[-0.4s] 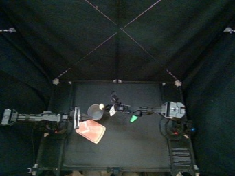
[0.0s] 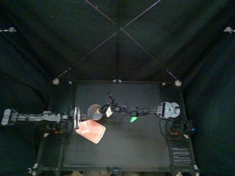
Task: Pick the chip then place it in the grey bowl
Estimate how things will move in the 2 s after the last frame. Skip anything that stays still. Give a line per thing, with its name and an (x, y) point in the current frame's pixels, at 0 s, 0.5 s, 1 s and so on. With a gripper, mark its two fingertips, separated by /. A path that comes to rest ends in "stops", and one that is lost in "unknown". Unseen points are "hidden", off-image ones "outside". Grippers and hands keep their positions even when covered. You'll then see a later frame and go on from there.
yellow chip: (98, 111) (95, 116) stops
right gripper: (99, 112)/(99, 109) (107, 115)/(106, 111) (117, 116)/(116, 112) (126, 117)/(126, 113) (136, 119)/(136, 114)

